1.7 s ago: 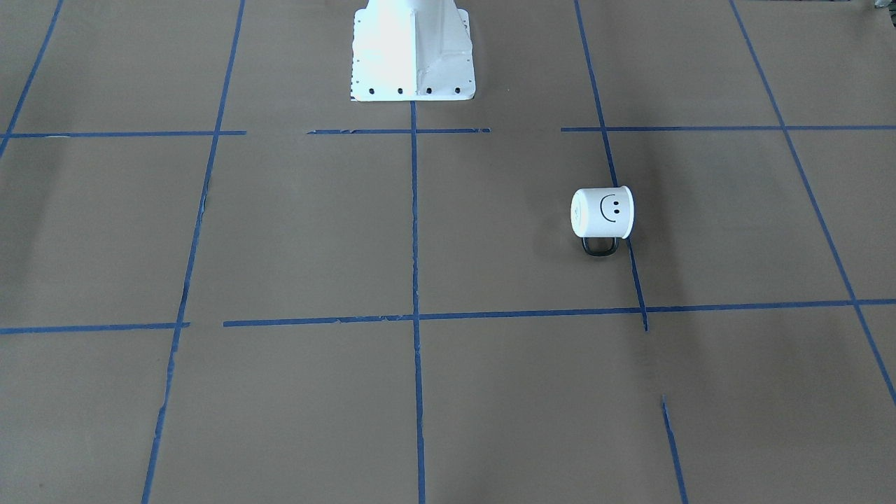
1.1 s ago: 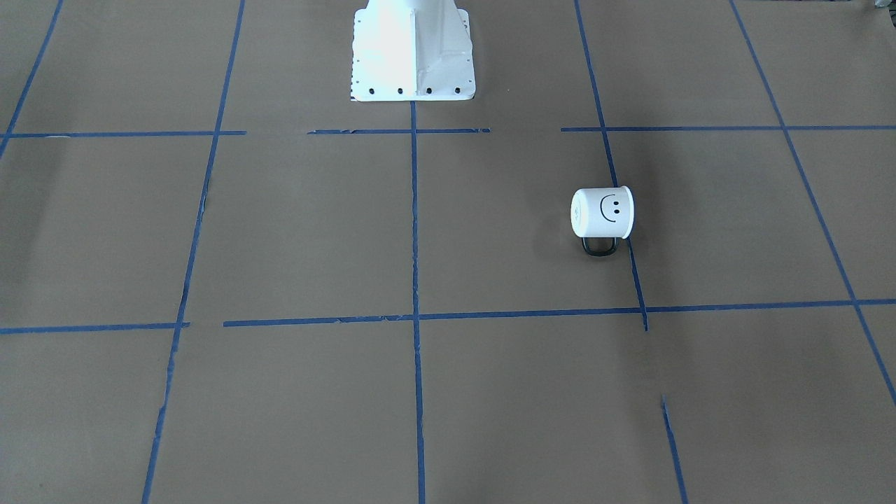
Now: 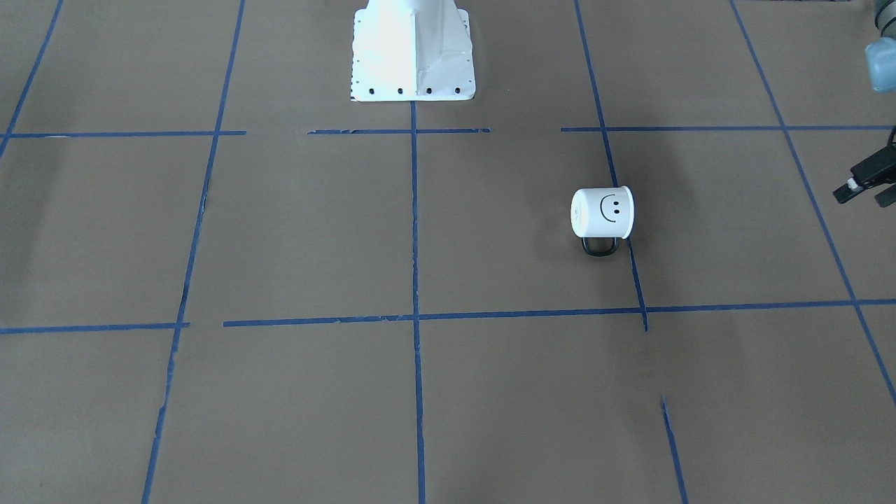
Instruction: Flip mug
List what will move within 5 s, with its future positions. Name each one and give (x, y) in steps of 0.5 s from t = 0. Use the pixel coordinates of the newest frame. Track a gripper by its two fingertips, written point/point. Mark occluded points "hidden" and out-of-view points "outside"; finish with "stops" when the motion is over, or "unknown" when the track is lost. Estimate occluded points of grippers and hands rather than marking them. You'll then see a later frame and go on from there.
robot's left gripper: (874, 203)/(836, 199) (764, 204)/(737, 205) (694, 192)/(684, 193) (682, 187)/(679, 174) (665, 206)/(657, 182) (642, 215)/(632, 190) (626, 216)/(616, 191) (615, 217)/(605, 194) (606, 217)/(599, 202) (598, 208)/(597, 205) (583, 200)/(583, 199)

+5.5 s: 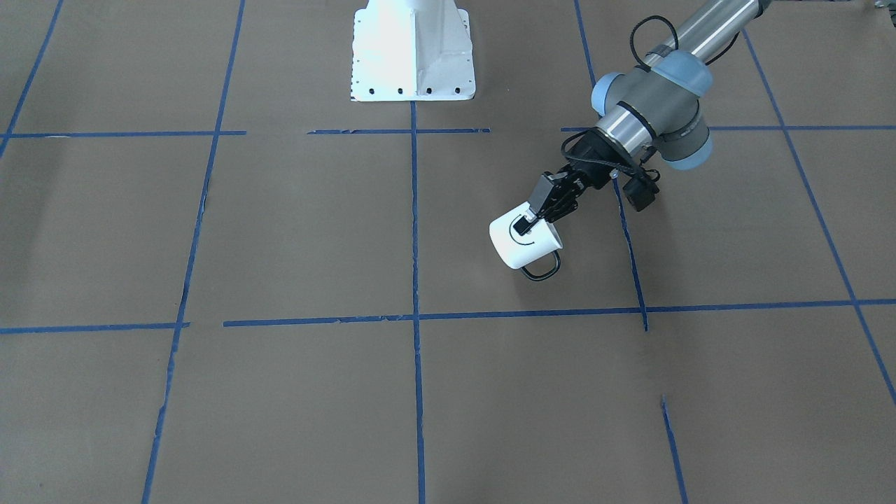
white smiley mug with black handle: (525, 239) (481, 248) (437, 256) (425, 254) (421, 249) stops
robot's left gripper: (519, 236)/(518, 235) (446, 260)/(443, 260) (406, 272)/(403, 273) (407, 264)/(403, 266) (401, 265)/(398, 267) (403, 262)/(395, 267) (417, 243)/(372, 266) (461, 228)/(407, 248) (630, 203)/(567, 212) (869, 170)/(793, 171) outside

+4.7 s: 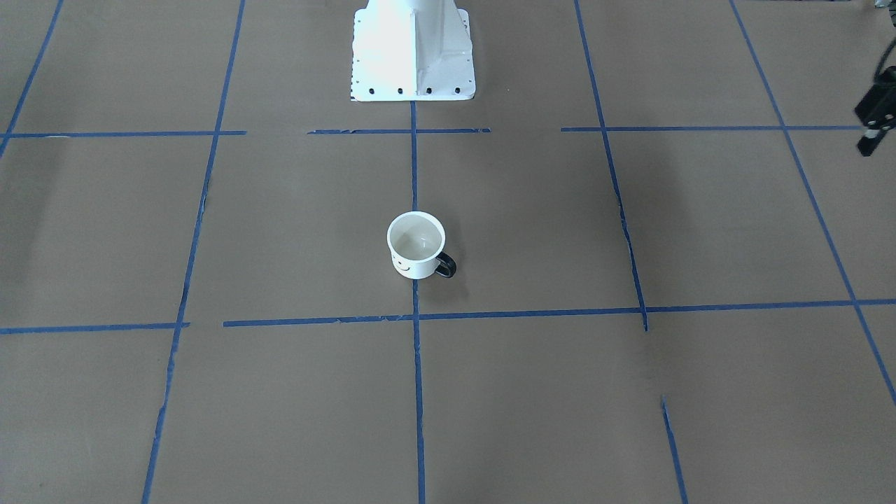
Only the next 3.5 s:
robot's left gripper: outside/(865, 153) outside outside outside outside outside outside outside

